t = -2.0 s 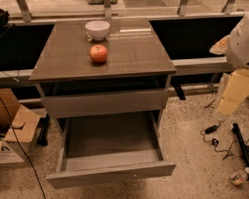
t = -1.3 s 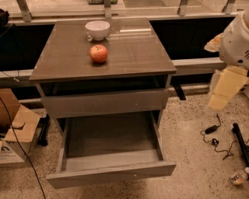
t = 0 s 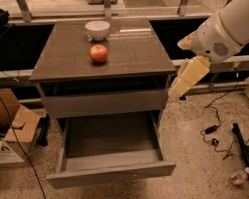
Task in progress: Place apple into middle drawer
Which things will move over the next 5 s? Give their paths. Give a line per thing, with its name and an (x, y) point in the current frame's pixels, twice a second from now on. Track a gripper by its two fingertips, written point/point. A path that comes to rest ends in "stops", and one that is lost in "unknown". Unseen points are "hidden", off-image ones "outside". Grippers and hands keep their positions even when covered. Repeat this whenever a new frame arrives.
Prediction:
gripper with yellow fingers: (171, 96)/(179, 45) (156, 104)/(170, 49) (144, 112)/(161, 52) (131, 97)/(150, 50) (121, 83)/(137, 48) (114, 76)/(128, 48) (109, 76)/(124, 48) (102, 76)/(118, 44) (90, 83)/(108, 47) (89, 81)/(108, 46) (85, 74)/(106, 42)

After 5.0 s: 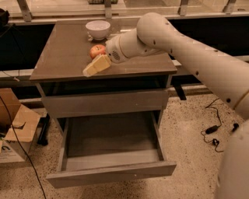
red apple: (99, 54) (99, 54) (99, 54) (98, 54) (97, 55) (98, 58) (97, 64) (98, 80) (102, 103) (104, 115) (106, 118)
gripper with yellow fingers: (85, 74)/(106, 42) (85, 67)/(105, 38) (85, 64)/(105, 37) (86, 62)/(102, 42) (88, 59)/(96, 48) (88, 63)/(97, 50) (88, 70)/(95, 54) (91, 90)/(94, 71) (96, 114)/(97, 93) (97, 126)/(100, 106) (98, 128)/(102, 109)

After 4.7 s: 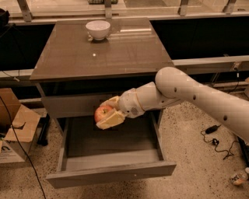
red apple: (104, 115) (106, 119) (107, 122) (106, 124) (105, 127) (110, 134) (113, 138) (113, 142) (114, 147) (114, 153) (115, 155)
gripper with yellow fingers: (97, 126)/(100, 106) (99, 129)/(102, 110) (99, 131)/(103, 113) (98, 133)/(103, 115) (98, 135)/(102, 118) (104, 142)/(107, 126) (107, 146)/(110, 131) (107, 150)/(111, 135) (108, 154)/(111, 140) (109, 160)/(112, 146) (110, 162)/(113, 147)

